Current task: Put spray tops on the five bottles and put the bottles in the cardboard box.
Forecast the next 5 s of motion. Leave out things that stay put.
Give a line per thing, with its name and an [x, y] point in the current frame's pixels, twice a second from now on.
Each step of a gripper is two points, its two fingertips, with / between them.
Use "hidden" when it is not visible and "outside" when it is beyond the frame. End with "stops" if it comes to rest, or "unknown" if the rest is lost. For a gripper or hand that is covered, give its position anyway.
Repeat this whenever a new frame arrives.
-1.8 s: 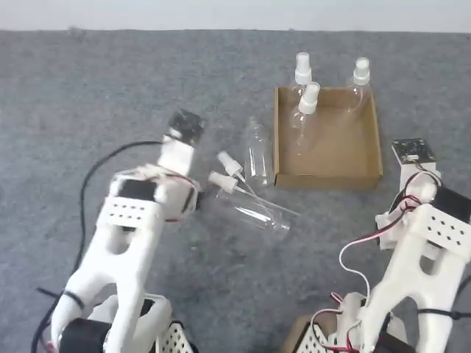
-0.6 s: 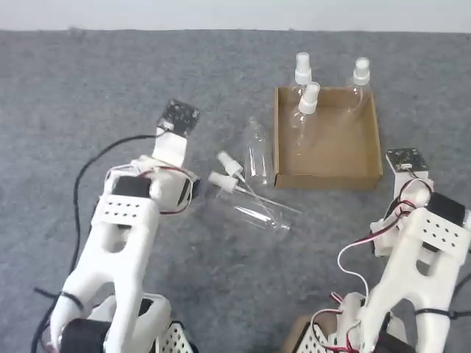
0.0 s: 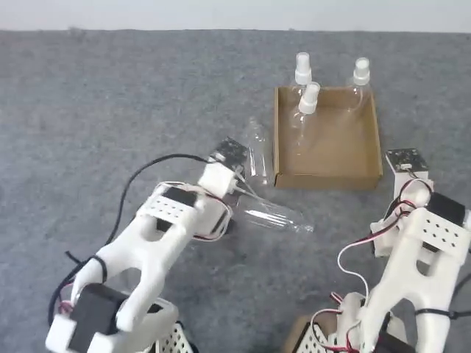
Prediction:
clear plastic bottle: [274, 216] [282, 219] [290, 221] [312, 225] [346, 230] [361, 229] [363, 227] [363, 225] [372, 228] hidden hidden
left gripper: [210, 210]/[231, 223] [208, 201]/[230, 213] [206, 192]/[229, 204] [245, 213]/[264, 229] [297, 224]/[312, 245] [310, 229]/[325, 250] [256, 187]/[281, 204] [179, 180]/[213, 190] [175, 185]/[208, 196] [175, 190]/[209, 201] [170, 177]/[205, 181]
right gripper: [376, 237]/[402, 240] [376, 237]/[402, 240] [376, 237]/[402, 240] [376, 237]/[402, 240] [377, 234]/[402, 239] [375, 224]/[402, 232] [361, 213]/[387, 224] [360, 209]/[384, 225] [362, 218]/[383, 234] [383, 235]/[407, 236] [403, 249]/[425, 240]

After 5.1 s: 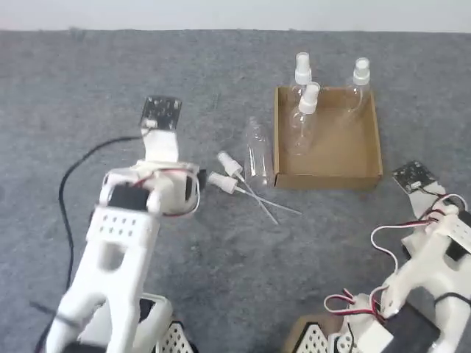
white spray top with tube: [246, 193] [246, 193] [246, 193] [246, 193] [246, 193] [246, 193] [244, 199] [240, 210] [238, 217] [237, 217] [234, 219]
left gripper: [169, 174]/[205, 176] [175, 182]/[207, 183] [179, 188]/[210, 188] [179, 189]/[210, 189] [175, 189]/[206, 187] [167, 188]/[197, 183] [173, 190]/[201, 186] [189, 193]/[214, 193] [197, 195]/[222, 195] [195, 192]/[220, 190] [198, 200]/[222, 200]

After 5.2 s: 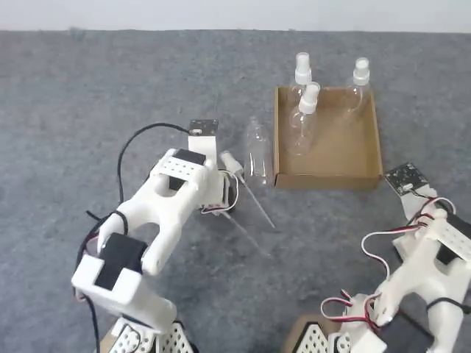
white spray top with tube: [232, 221] [223, 222] [215, 224] [213, 227] [216, 228] [210, 227] [203, 226] [197, 224] [192, 225] [187, 227] [182, 229]
left gripper: [200, 206]/[224, 207] [193, 196]/[218, 200] [185, 186]/[212, 192] [187, 185]/[213, 192] [197, 186]/[222, 193] [201, 190]/[224, 196] [202, 193]/[222, 199] [203, 193]/[219, 198] [202, 193]/[215, 198] [197, 194]/[210, 199] [192, 196]/[205, 200]

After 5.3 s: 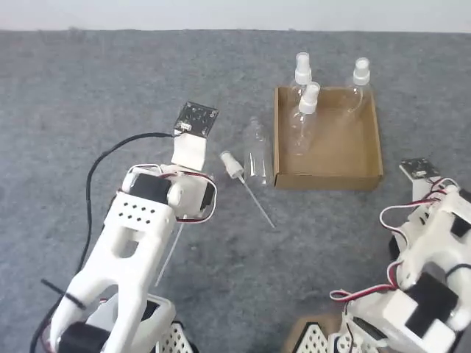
clear plastic bottle: hidden hidden hidden [245, 199] [224, 207] [227, 210] [238, 207] [238, 207] [239, 198] stops
white spray top with tube: [179, 231] [180, 227] [142, 169] [127, 132] [138, 114] [178, 137] [211, 168] [218, 180] [226, 176] [228, 175] [231, 178]
left gripper: [189, 196]/[202, 201] [187, 190]/[201, 194] [140, 115]/[157, 115] [105, 96]/[127, 90] [102, 73]/[125, 65] [158, 96]/[179, 90] [195, 137]/[216, 135] [199, 153]/[217, 154] [177, 135]/[209, 137] [168, 125]/[202, 129] [178, 134]/[210, 139]
right gripper: [392, 250]/[413, 243] [393, 224]/[415, 218] [284, 186]/[308, 174] [219, 197]/[245, 175] [190, 208]/[216, 182] [191, 211]/[216, 183] [207, 210]/[233, 182] [206, 213]/[231, 185] [211, 192]/[239, 173] [212, 188]/[241, 171] [214, 190]/[243, 173]

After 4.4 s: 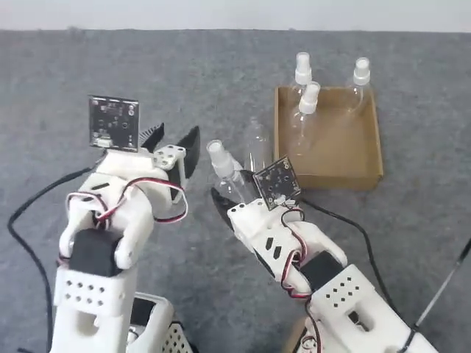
clear plastic bottle: [239, 196] [241, 197] [241, 197] [224, 165] [221, 158] [258, 151] [315, 134] [350, 123] [351, 121] [353, 120] [355, 120]
white spray top with tube: [227, 174] [231, 178] [230, 176] [215, 143] [214, 136] [255, 129] [317, 112] [355, 101] [357, 101] [360, 100] [362, 100]
left gripper: [163, 123]/[198, 126] [185, 135]/[217, 140] [150, 131]/[184, 132] [176, 162]/[220, 182] [184, 172]/[233, 198] [182, 171]/[231, 194] stops
right gripper: [212, 188]/[241, 171] [214, 190]/[243, 174] [214, 190]/[243, 172] [201, 160]/[233, 143] [196, 151]/[232, 133] [234, 141]/[270, 128] [296, 121]/[330, 116] [335, 108]/[367, 109] [338, 104]/[369, 106] [341, 101]/[371, 104] [343, 101]/[374, 104]

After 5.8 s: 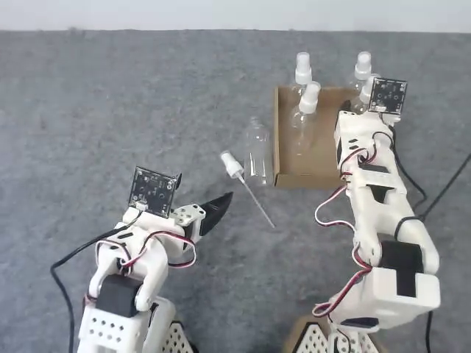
white spray top with tube: [244, 183] [244, 183] [244, 183] [244, 183] [244, 183] [244, 183] [244, 183] [244, 183] [244, 183] [233, 188] [218, 195]
left gripper: [182, 174]/[233, 192] [181, 173]/[232, 191] [181, 172]/[232, 191] [172, 171]/[223, 186] [151, 167]/[200, 175] [130, 163]/[177, 164] stops
right gripper: [345, 101]/[379, 105] [346, 101]/[381, 105] [347, 101]/[384, 105] [329, 109]/[366, 110] [282, 129]/[318, 122] [234, 149]/[269, 134] [231, 151]/[265, 138] [232, 154]/[264, 142] [239, 157]/[269, 145] [234, 166]/[260, 155] [227, 175]/[251, 165]

